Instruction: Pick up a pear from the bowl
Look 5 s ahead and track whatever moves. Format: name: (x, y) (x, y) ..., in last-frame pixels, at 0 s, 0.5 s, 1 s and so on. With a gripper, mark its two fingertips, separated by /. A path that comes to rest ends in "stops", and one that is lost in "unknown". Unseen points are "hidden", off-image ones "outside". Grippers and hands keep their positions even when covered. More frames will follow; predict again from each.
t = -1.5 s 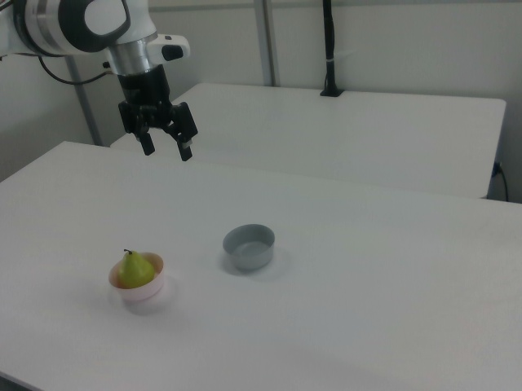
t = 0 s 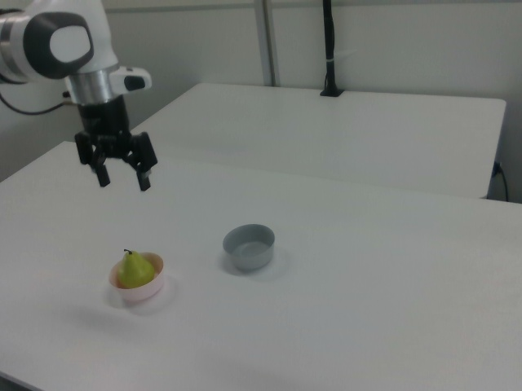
green pear: (135, 271) (135, 271) (135, 271) (135, 271) (136, 271) (135, 266) (132, 246) (128, 225) (149, 233) (185, 258) (213, 279)
gripper: (146, 188)/(109, 185) (140, 234)/(103, 233) (148, 254)/(112, 253) (155, 265)/(120, 264) (155, 269)/(121, 269) (151, 272)/(122, 272) (150, 268)/(121, 268) (138, 227)/(108, 227) (175, 230)/(144, 228) (218, 255)/(185, 252) (230, 282)/(198, 280)

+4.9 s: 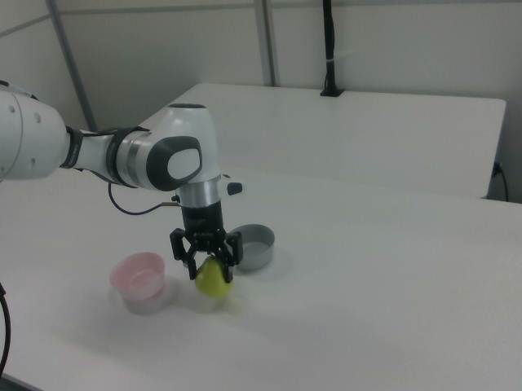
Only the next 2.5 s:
green pear: (213, 278) (215, 282) (218, 287) stops
gripper: (230, 280)/(198, 278) (234, 284)/(199, 282) (239, 274)/(200, 272) (227, 207)/(190, 206) (176, 148)/(140, 146) unknown

